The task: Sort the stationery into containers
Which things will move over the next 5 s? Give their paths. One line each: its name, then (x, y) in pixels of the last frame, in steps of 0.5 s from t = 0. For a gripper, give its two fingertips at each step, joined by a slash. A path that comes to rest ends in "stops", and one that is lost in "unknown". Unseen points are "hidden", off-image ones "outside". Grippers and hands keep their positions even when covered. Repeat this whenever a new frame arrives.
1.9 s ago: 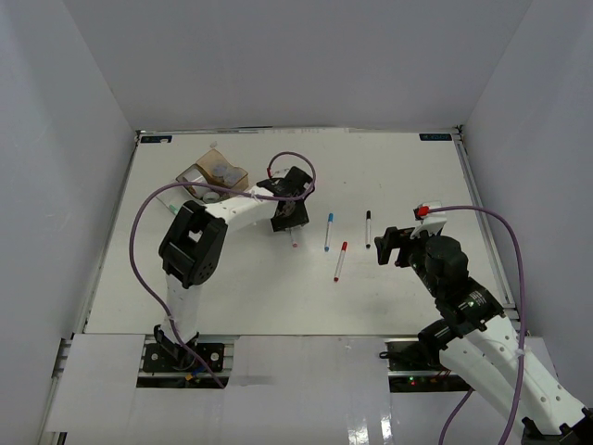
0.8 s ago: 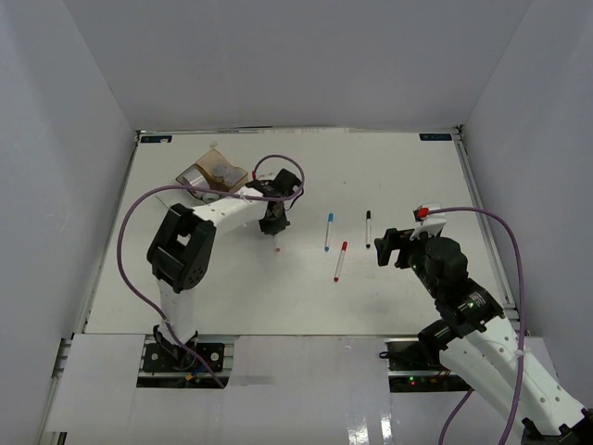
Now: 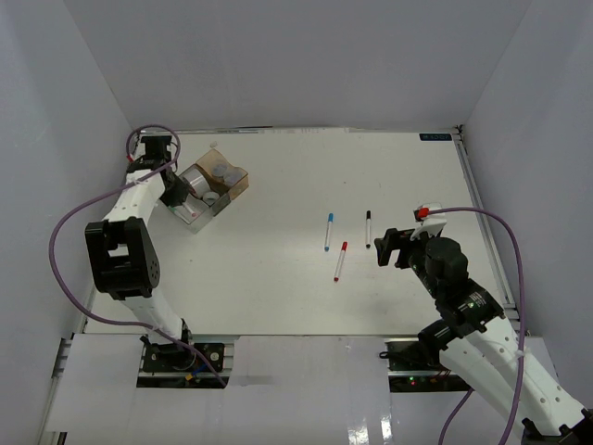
black-capped marker: (368, 229) (368, 229) (368, 229) (368, 229) hidden hidden hidden (344, 221) (331, 220) (330, 222) (312, 222)
robot's left gripper: (181, 202)/(182, 200) (177, 202)/(182, 198) (174, 202)/(191, 186) (189, 215)/(216, 202) (197, 231)/(224, 225) (202, 230)/(228, 225) (216, 236)/(239, 228) (265, 233)/(287, 226) (309, 225)/(330, 219) (326, 217)/(332, 214) (327, 216)/(329, 216)
robot's right gripper: (376, 239)/(406, 234) (376, 239)/(406, 234) (375, 240)/(405, 235) (366, 250)/(397, 247) (364, 247)/(388, 246) (361, 241)/(378, 241) (370, 239)/(373, 239) (348, 233)/(351, 232) (332, 232)/(335, 231) (331, 236)/(333, 235) (327, 235)/(341, 232)

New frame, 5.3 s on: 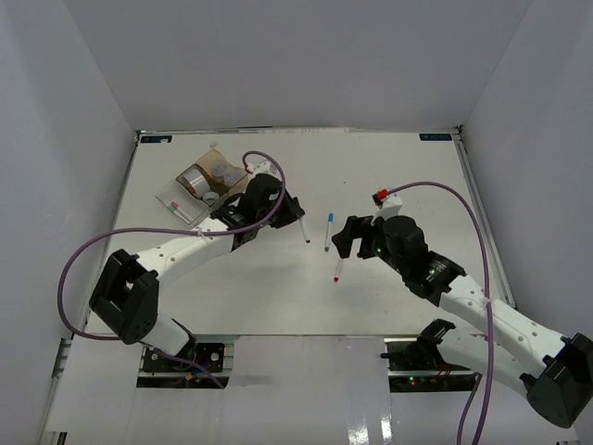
black-capped marker: (301, 222) (211, 202) (184, 203) (187, 210) (187, 210) (187, 210) hidden hidden (187, 210) stops
red-capped marker: (340, 261) (340, 261) (340, 261) (340, 261) (340, 261) (342, 261) (350, 263) (336, 255) (315, 243) (313, 240) (307, 236)
robot's left gripper: (299, 212)/(301, 211) (200, 197)/(202, 196) (178, 195)/(179, 193) (175, 200)/(186, 190) (167, 193)/(189, 175) (182, 214)/(205, 199) (194, 209)/(216, 197) (249, 220)/(268, 211) (297, 234)/(320, 227) (314, 233)/(321, 231) (312, 230)/(315, 229)
robot's right gripper: (333, 236)/(361, 231) (351, 256)/(379, 251) (354, 259)/(383, 253) (353, 266)/(380, 259) (340, 261)/(369, 254) (334, 271)/(360, 266) (348, 266)/(349, 266) (336, 264)/(338, 264) (316, 249)/(318, 248) (314, 246)/(316, 245) (310, 246)/(322, 242)

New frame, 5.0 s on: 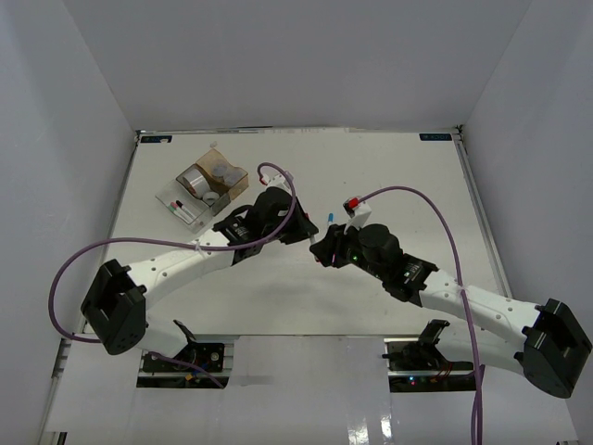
red-capped marker: (311, 238) (248, 213) (190, 197) (189, 205) (191, 207) (191, 207) (191, 207) hidden hidden (191, 207) (191, 207)
blue-capped marker: (329, 232) (329, 232) (329, 232) (329, 232) (329, 232) hidden hidden hidden (311, 241) stops
robot's left gripper: (313, 230)/(316, 229) (237, 200)/(239, 199) (173, 185)/(175, 182) (178, 197)/(183, 192) (172, 203)/(190, 184) (174, 208)/(198, 194) (193, 216)/(218, 208) (218, 233)/(240, 228) (261, 240)/(281, 233) (291, 234)/(310, 226) (310, 235)/(312, 234)
robot's right gripper: (310, 246)/(321, 243) (315, 252)/(341, 243) (324, 258)/(350, 249) (329, 263)/(356, 254) (330, 262)/(357, 253) (315, 241)/(343, 235) (322, 243)/(336, 240) (329, 242)/(332, 241) (314, 250)/(317, 249) stops

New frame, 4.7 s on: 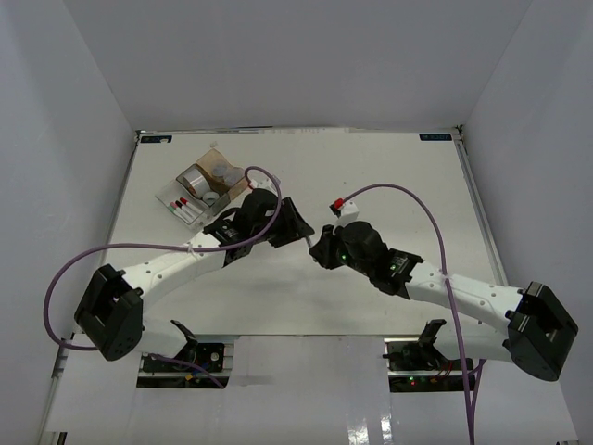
blue-capped marker: (309, 239) (313, 237) (313, 237) (297, 228) (259, 209) (194, 201) (185, 205) (186, 206) stops
robot's left gripper: (300, 236)/(313, 231) (311, 235)/(311, 235) (307, 237)/(319, 233) (315, 234)/(318, 233) (261, 207)/(264, 205) (183, 203)/(186, 200) (180, 201)/(183, 197) (171, 202)/(186, 186) (159, 198)/(189, 188) (154, 232)/(188, 224) (152, 236)/(185, 227)
robot's right gripper: (311, 249)/(313, 248) (313, 248)/(317, 247) (313, 249)/(317, 248) (311, 247)/(318, 245) (314, 249)/(342, 242) (340, 256)/(369, 247) (348, 259)/(377, 251) (354, 258)/(384, 251) (380, 233)/(414, 227) (403, 241)/(437, 235) (403, 244)/(437, 237)

